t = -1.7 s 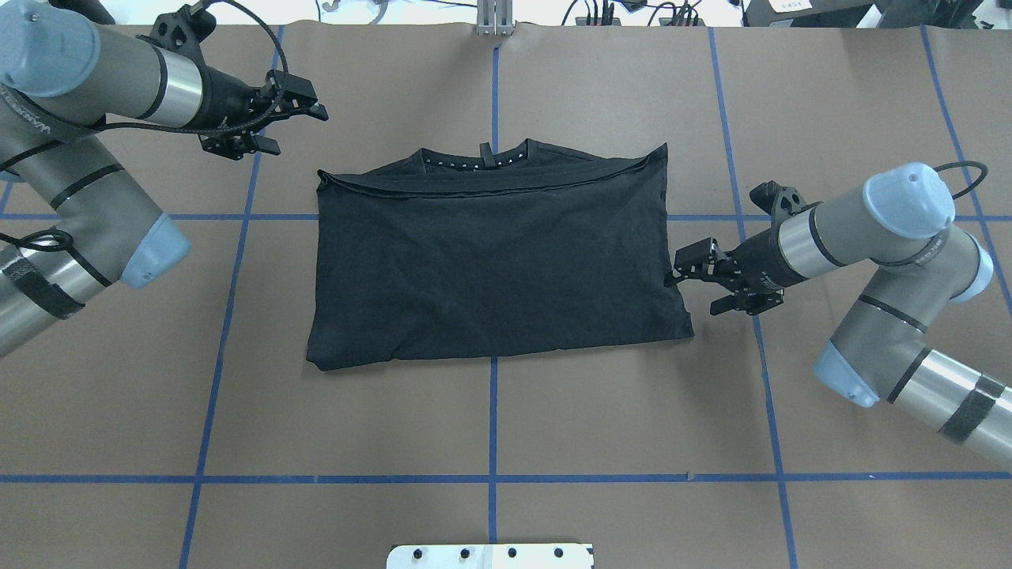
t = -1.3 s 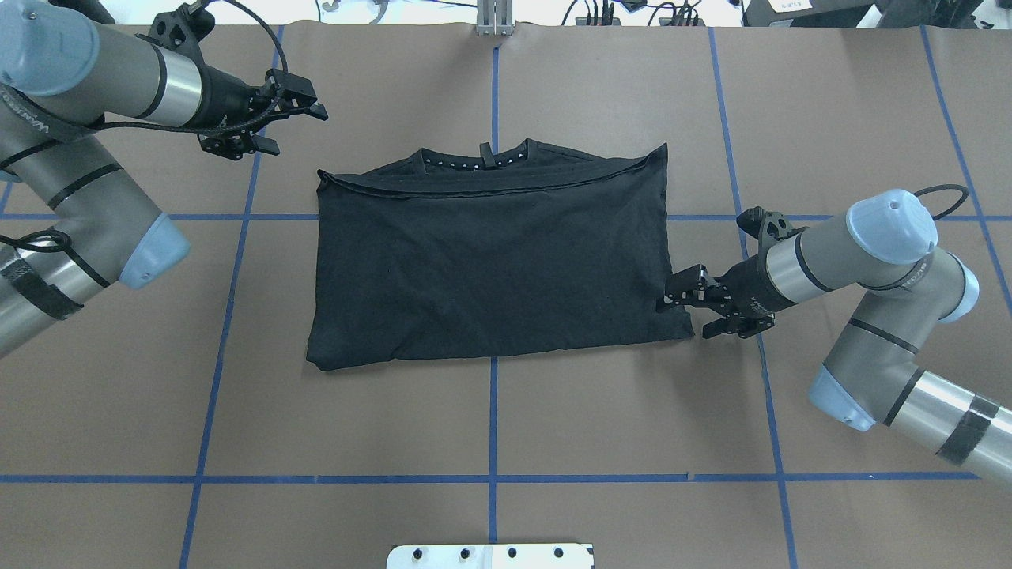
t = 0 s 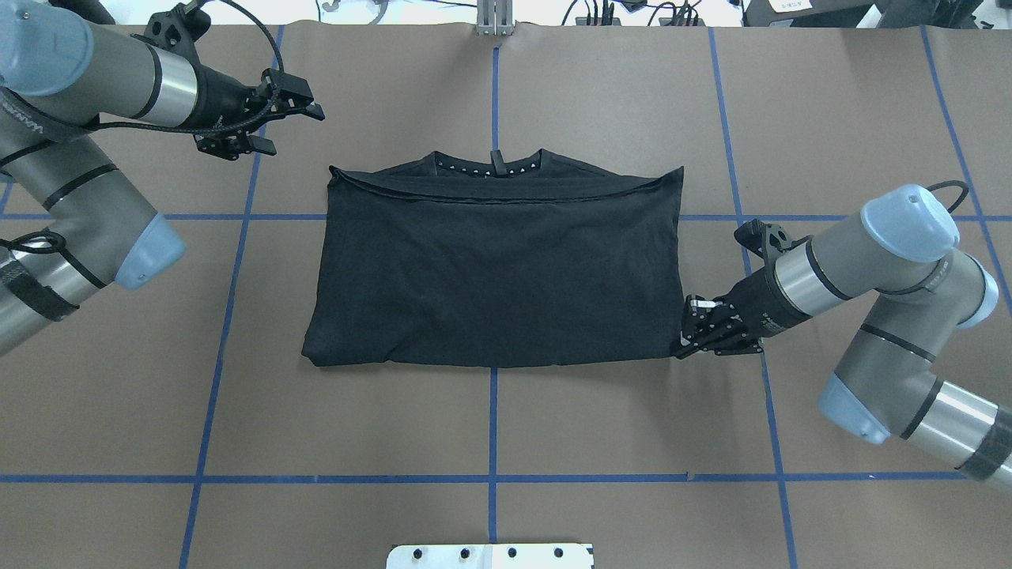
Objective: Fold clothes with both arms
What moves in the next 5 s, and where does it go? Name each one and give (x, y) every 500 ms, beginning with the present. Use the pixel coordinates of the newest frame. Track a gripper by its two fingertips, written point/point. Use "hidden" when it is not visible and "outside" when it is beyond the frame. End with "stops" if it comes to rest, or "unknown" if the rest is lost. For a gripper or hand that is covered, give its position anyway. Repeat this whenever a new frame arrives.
black T-shirt: (496, 266) (503, 309) (510, 352) (516, 390) (516, 390) (516, 390) (516, 390) (516, 390) (516, 390) (513, 388) (504, 375)
robot's left gripper: (276, 147)/(320, 115) (275, 145)/(321, 112) (274, 152)/(321, 119) (286, 213)/(334, 184) (301, 297)/(350, 270) (284, 323)/(332, 297) (290, 335)/(338, 311) (296, 340)/(342, 318) (313, 335)/(341, 322) (330, 325)/(332, 324) (312, 273)/(314, 272)
robot's right gripper: (671, 356)/(674, 357) (621, 501)/(624, 502) (566, 557)/(600, 566) (577, 414)/(632, 443) (606, 311)/(654, 348) (604, 299)/(651, 337) (604, 299)/(652, 337) (607, 301)/(655, 339) (608, 301)/(656, 339) (610, 298)/(657, 336) (613, 291)/(659, 329)

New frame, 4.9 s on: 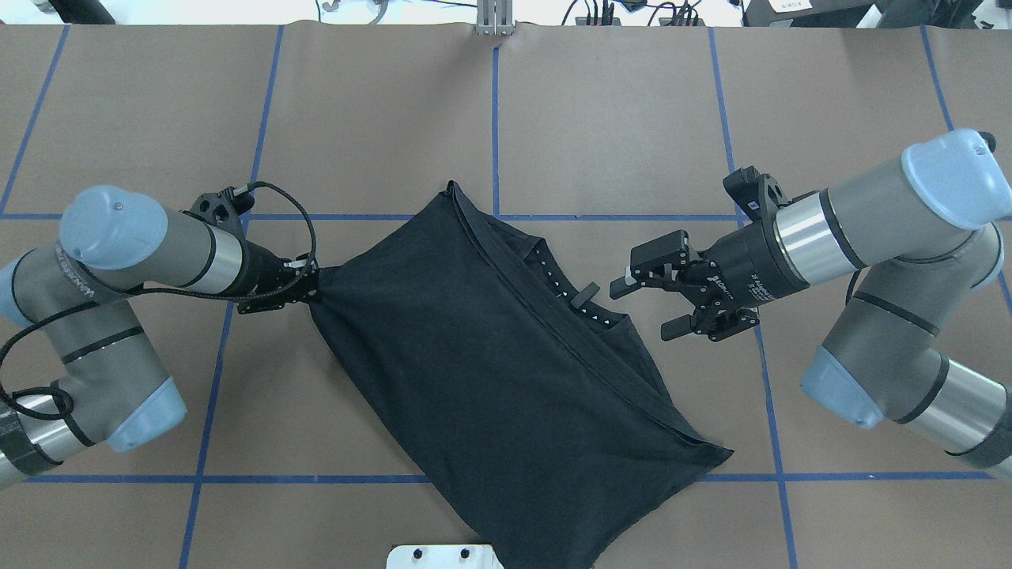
black T-shirt: (508, 381) (488, 343) (482, 307) (474, 279) stops
robot's left gripper: (313, 285)/(315, 284) (330, 204)/(332, 203) (371, 140)/(373, 139) (383, 108)/(385, 107) (358, 91)/(386, 68) (308, 104)/(350, 70) (267, 127)/(315, 98) (253, 139)/(302, 111) stops
robot's right gripper: (612, 292)/(659, 331) (617, 279)/(663, 318) (628, 257)/(673, 298) (630, 244)/(674, 285) (635, 244)/(678, 276) (628, 255)/(676, 269) (598, 288)/(651, 288) (556, 345)/(614, 333) (550, 381)/(608, 362) (557, 399)/(613, 378) (557, 404)/(614, 382)

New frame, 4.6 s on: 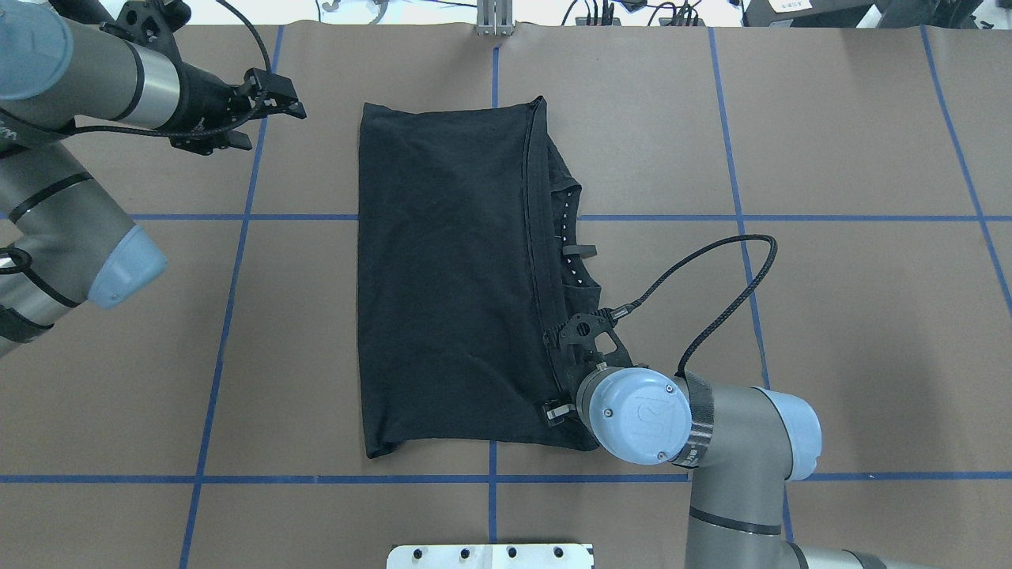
robot's right gripper: (557, 401)/(614, 380) (558, 404)/(614, 382) (562, 402)/(618, 380) (563, 400)/(619, 378) (566, 396)/(622, 373) (586, 381)/(641, 359) (607, 370)/(662, 348) (575, 368)/(631, 346) (552, 392)/(608, 368) stops

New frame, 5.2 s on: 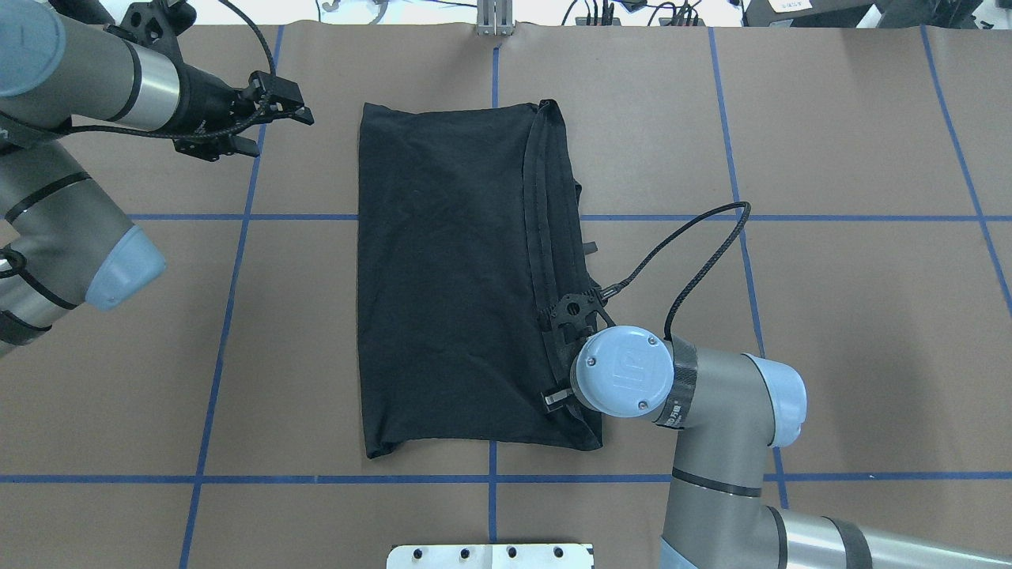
robot's right gripper: (559, 396)/(614, 372) (561, 397)/(615, 373) (563, 394)/(618, 370) (572, 380)/(626, 357) (578, 369)/(632, 346) (575, 368)/(630, 346) (564, 365)/(618, 343) (567, 357)/(621, 334) (591, 349)/(644, 326) (603, 333)/(657, 312) (561, 300)/(617, 280)

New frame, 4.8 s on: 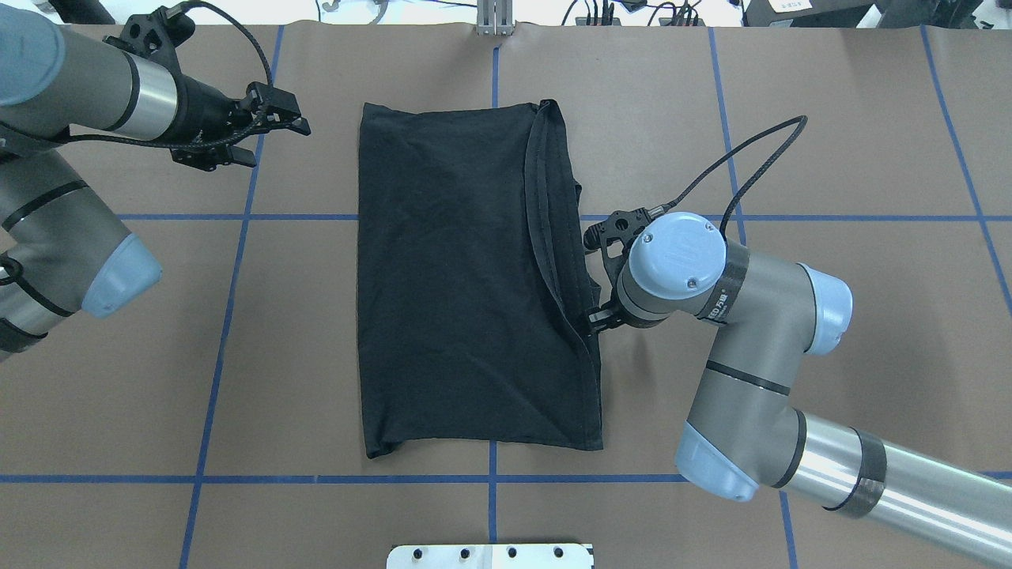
robot's left gripper: (256, 158)/(306, 130) (256, 158)/(306, 130) (256, 159)/(306, 130) (257, 159)/(307, 131) (258, 161)/(308, 133) (259, 161)/(309, 133) (263, 159)/(312, 129) (265, 157)/(315, 126) (267, 155)/(317, 124) (270, 147)/(320, 115) (270, 142)/(321, 111)
robot's right gripper: (586, 317)/(641, 297) (538, 281)/(593, 261) (532, 272)/(586, 253) (535, 276)/(588, 258) (541, 281)/(593, 263) (553, 276)/(605, 258) (604, 251)/(655, 232) (602, 208)/(656, 191) (565, 180)/(619, 162) (559, 186)/(610, 169) (550, 196)/(600, 177)

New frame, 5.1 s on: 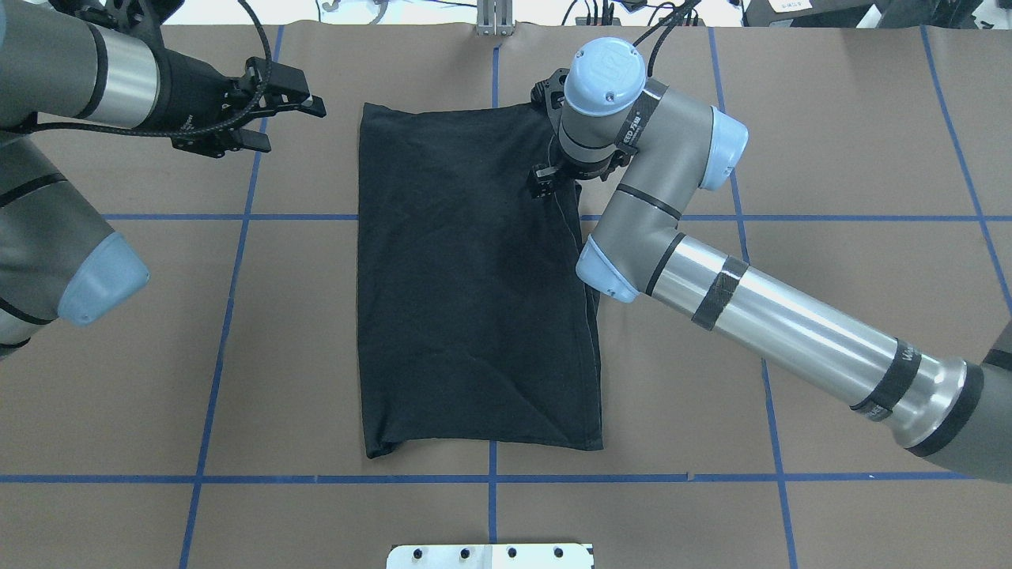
robot's left gripper: (270, 142)/(321, 110) (271, 139)/(322, 107) (271, 138)/(323, 105) (272, 138)/(324, 105) (273, 139)/(324, 106) (285, 174)/(335, 134) (353, 300)/(401, 259) (366, 399)/(410, 362) (356, 419)/(400, 384) (360, 443)/(405, 410) (364, 461)/(410, 429)
robot's right gripper: (549, 197)/(599, 179) (548, 214)/(597, 195) (550, 219)/(599, 200) (567, 209)/(616, 191) (569, 192)/(619, 176) (577, 184)/(632, 178) (604, 216)/(665, 221) (604, 260)/(668, 271) (607, 281)/(668, 294) stops

